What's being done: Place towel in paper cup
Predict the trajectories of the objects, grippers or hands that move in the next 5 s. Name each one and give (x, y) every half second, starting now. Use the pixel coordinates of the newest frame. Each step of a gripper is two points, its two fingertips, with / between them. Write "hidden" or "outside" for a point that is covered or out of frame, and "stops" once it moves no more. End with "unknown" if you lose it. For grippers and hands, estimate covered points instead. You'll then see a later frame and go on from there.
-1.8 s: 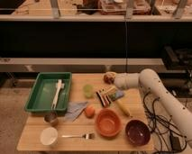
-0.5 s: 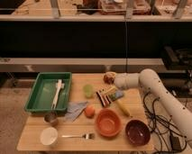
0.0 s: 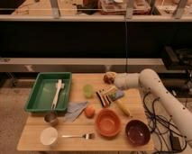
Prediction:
blue-gray towel: (75, 110) (75, 110) (75, 110) (75, 110) (75, 110) (75, 110) (74, 110) (73, 109) (72, 110) (65, 111) (63, 112)
robot's right gripper: (101, 91)/(106, 73) (101, 92)/(105, 74) (89, 104)/(88, 85) (84, 115)/(77, 97) (82, 117)/(74, 99) (79, 119)/(72, 101) (78, 117)/(73, 103) (76, 110)/(75, 107) (76, 109)/(75, 107) (71, 107)/(70, 106) (69, 108)/(68, 107)

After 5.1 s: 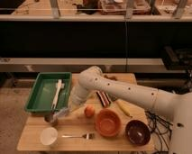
blue-gray towel: (63, 112) (54, 122) (45, 132) (36, 142) (38, 142) (39, 141) (41, 141) (40, 143) (37, 145) (39, 147) (41, 146)
robot's right gripper: (69, 108)/(68, 107) (62, 117)/(61, 116) (52, 130)/(50, 129) (40, 137)/(39, 136) (42, 137)/(41, 136) (44, 138)/(43, 137) (46, 138)/(45, 137) (45, 138)/(44, 137) (45, 144)/(40, 140) (52, 149)/(35, 134) (52, 151)/(33, 133)

